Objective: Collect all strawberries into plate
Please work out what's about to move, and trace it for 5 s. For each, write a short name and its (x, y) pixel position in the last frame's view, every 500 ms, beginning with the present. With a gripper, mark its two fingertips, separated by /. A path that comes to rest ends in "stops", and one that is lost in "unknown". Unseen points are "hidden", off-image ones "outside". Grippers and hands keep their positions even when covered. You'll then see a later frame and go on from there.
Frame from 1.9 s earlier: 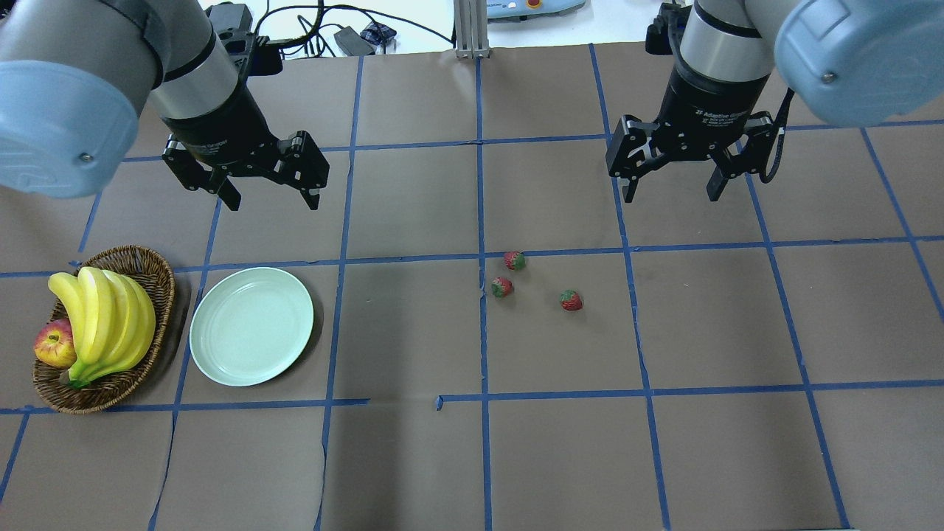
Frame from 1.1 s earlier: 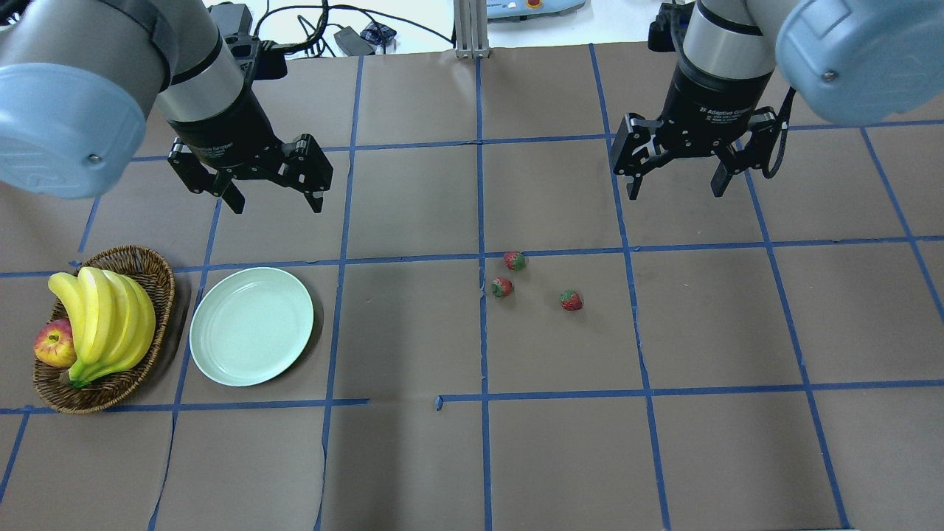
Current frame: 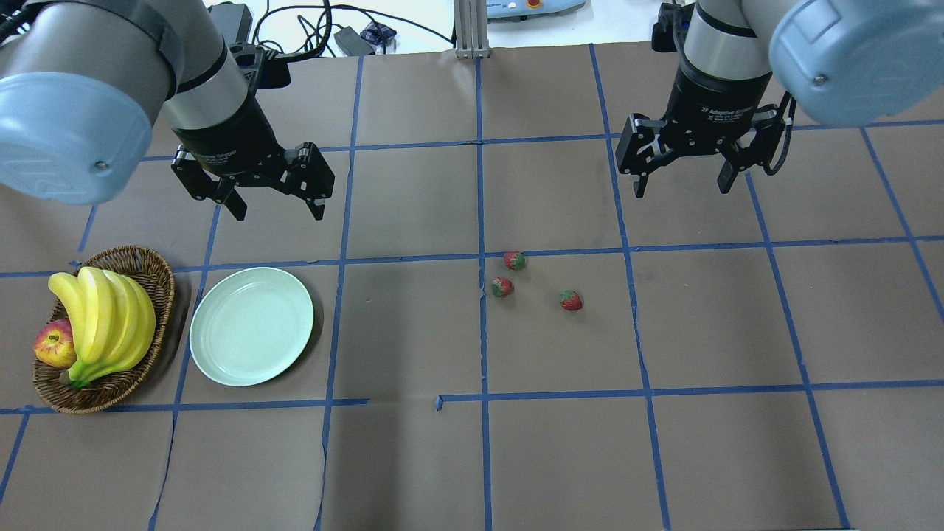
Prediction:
red strawberry: (571, 299) (571, 299) (571, 299) (571, 299) (571, 299) (571, 299) (571, 299) (571, 298) (573, 286) (574, 275) (568, 261)
robot's left gripper: (247, 215)/(318, 213) (248, 218)/(319, 216) (250, 219)/(321, 217) (257, 228)/(328, 226) (260, 231)/(330, 230) (264, 233)/(333, 233) (266, 239)/(335, 239) stops
robot's right gripper: (641, 192)/(718, 188) (638, 196)/(714, 192) (627, 213)/(699, 210) (598, 233)/(665, 228) (567, 250)/(627, 247) (556, 282)/(611, 280) (552, 296)/(606, 294) (553, 304)/(604, 303) (558, 306)/(596, 305) (565, 300)/(585, 299) (562, 264)/(583, 264)

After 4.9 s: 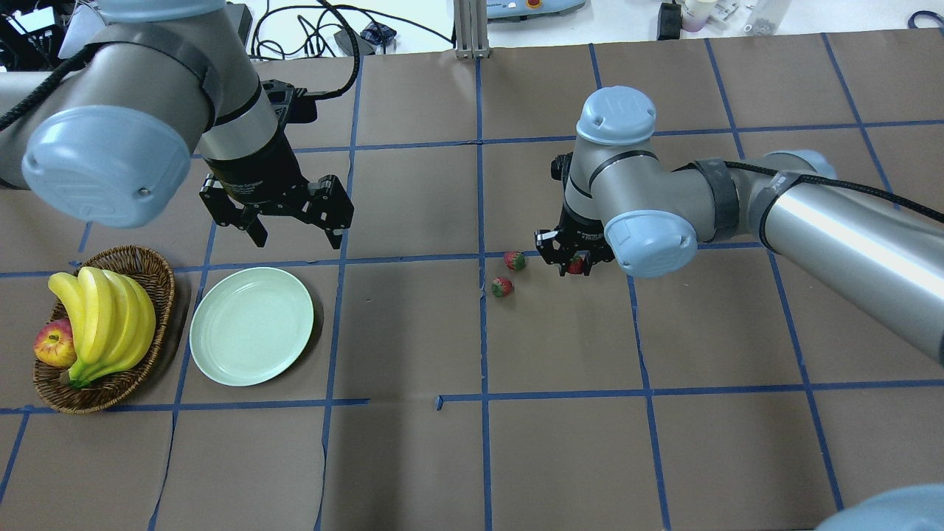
red strawberry: (575, 265) (528, 236) (474, 254) (460, 275) (453, 289) (458, 290) (468, 285) stops
robot's left gripper: (267, 242)/(336, 243) (257, 236)/(327, 237) (251, 232)/(321, 232) (228, 227)/(300, 225) stops
robot's right gripper: (564, 272)/(584, 271) (519, 241)/(541, 241) (464, 258)/(486, 258) (447, 282)/(468, 282) (445, 296)/(464, 296) (441, 297)/(467, 296) (425, 281)/(480, 282) (445, 240)/(501, 239) (493, 236)/(546, 227) (497, 244)/(549, 235) (499, 256)/(545, 248)

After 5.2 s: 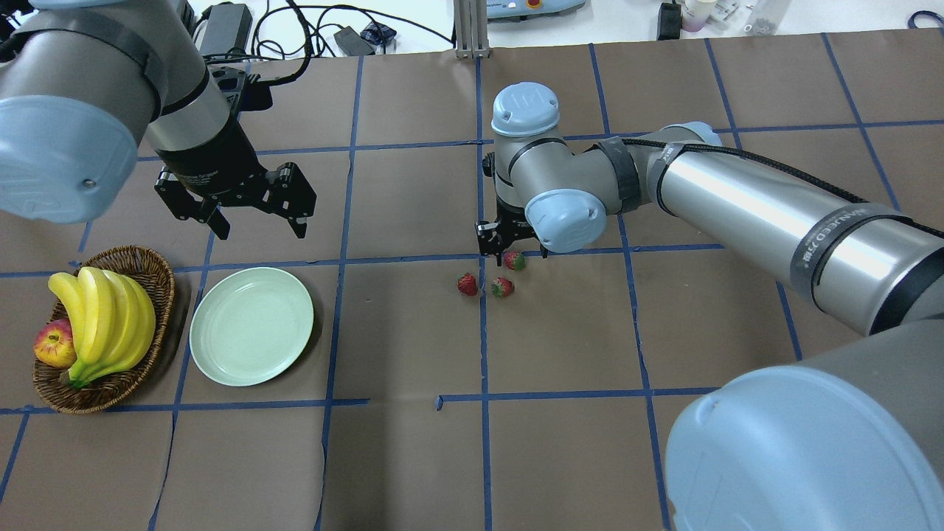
red strawberry: (513, 261) (515, 261) (519, 257) (512, 251) (483, 245) (454, 241) (434, 265) (416, 288) (406, 300) (390, 302) (392, 303)
robot's left gripper: (230, 234)/(301, 232) (232, 236)/(302, 234) (236, 247)/(306, 244) (235, 242)/(304, 240) (224, 230)/(295, 227) (195, 213)/(268, 206) (179, 212)/(253, 204) stops
robot's right gripper: (502, 260)/(544, 253) (503, 265)/(543, 258) (512, 264)/(532, 260) (511, 250)/(529, 247) (499, 221)/(519, 218) (446, 248)/(466, 245) (417, 280)/(437, 277) (411, 293)/(430, 290) (408, 296)/(433, 292) (394, 289)/(446, 280) (435, 240)/(493, 232)

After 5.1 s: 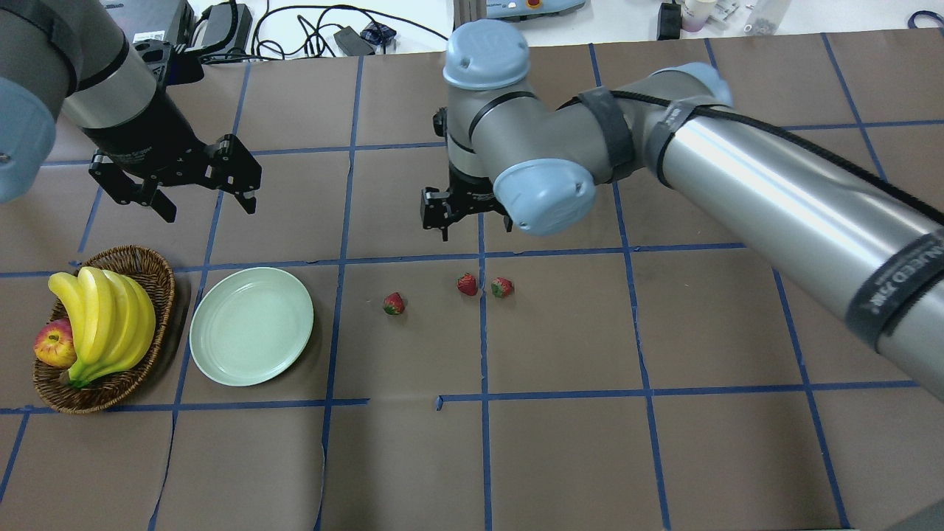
red strawberry: (501, 288) (501, 288) (501, 288) (501, 288) (501, 288) (501, 288) (501, 288) (501, 288) (501, 288) (500, 287) (501, 267)
robot's left gripper: (177, 216)/(251, 208) (180, 218)/(253, 209) (190, 226)/(262, 218) (193, 224)/(266, 215) (190, 221)/(263, 211) (196, 221)/(269, 212) (200, 223)/(274, 216) stops
robot's right gripper: (447, 236)/(504, 228) (496, 251)/(549, 239) (497, 268)/(549, 260) (494, 253)/(546, 267) (490, 256)/(531, 288) (494, 269)/(531, 303) (493, 266)/(527, 302) (494, 269)/(524, 303) (490, 268)/(520, 303) (493, 276)/(512, 299) (501, 270)/(513, 283)

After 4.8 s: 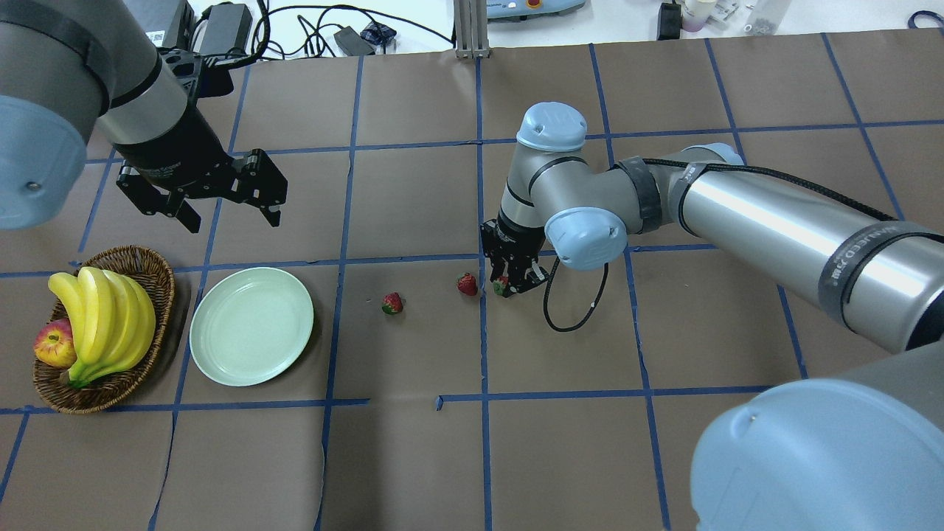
red strawberry: (501, 285) (501, 243) (468, 245) (438, 264) (424, 287) (426, 291) stops
robot's left gripper: (202, 227)/(275, 220) (198, 222)/(272, 216) (200, 224)/(273, 216) (197, 217)/(270, 209) (198, 219)/(270, 211) (197, 220)/(270, 212) (197, 221)/(270, 213) (202, 224)/(274, 215) (216, 235)/(287, 222) (263, 239)/(330, 227) (293, 245)/(355, 236)
robot's right gripper: (498, 280)/(509, 293) (498, 238)/(510, 252) (463, 229)/(479, 240) (424, 266)/(441, 273) (416, 286)/(434, 292) (415, 290)/(439, 297) (401, 271)/(452, 287) (443, 239)/(502, 251) (518, 215)/(584, 217) (571, 185)/(644, 183) (576, 171)/(653, 171)

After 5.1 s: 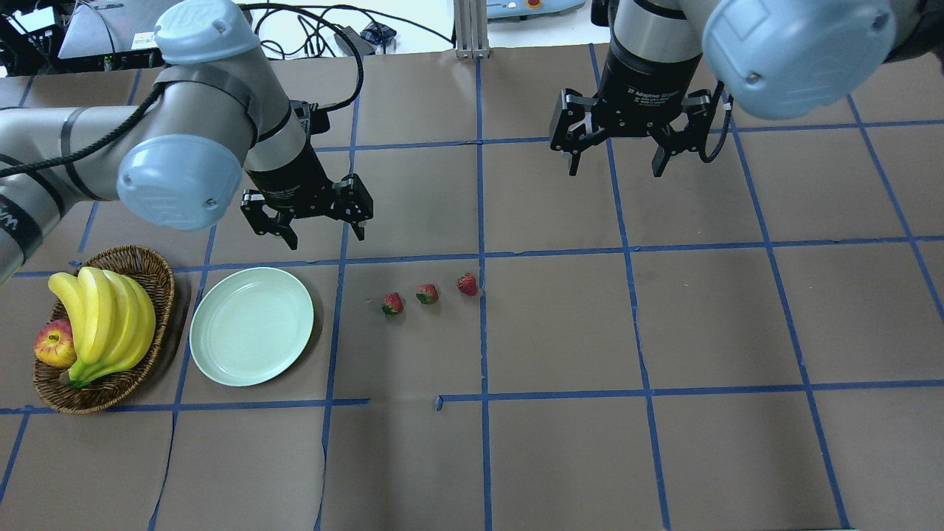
red strawberry: (392, 304) (392, 304) (392, 304) (392, 304) (392, 304) (392, 304) (391, 303) (384, 298) (360, 282) (293, 288) (258, 310)
robot's left gripper: (297, 245)/(358, 236) (328, 263)/(384, 256) (347, 278)/(395, 277) (361, 290)/(405, 290) (366, 297)/(408, 299) (370, 300)/(409, 302) (375, 302)/(407, 304) (382, 302)/(398, 303) (357, 283)/(374, 285) (288, 280)/(306, 285) (256, 310)/(271, 318)
robot's right gripper: (576, 170)/(653, 171) (595, 169)/(670, 173) (594, 181)/(668, 186) (592, 189)/(665, 193) stops

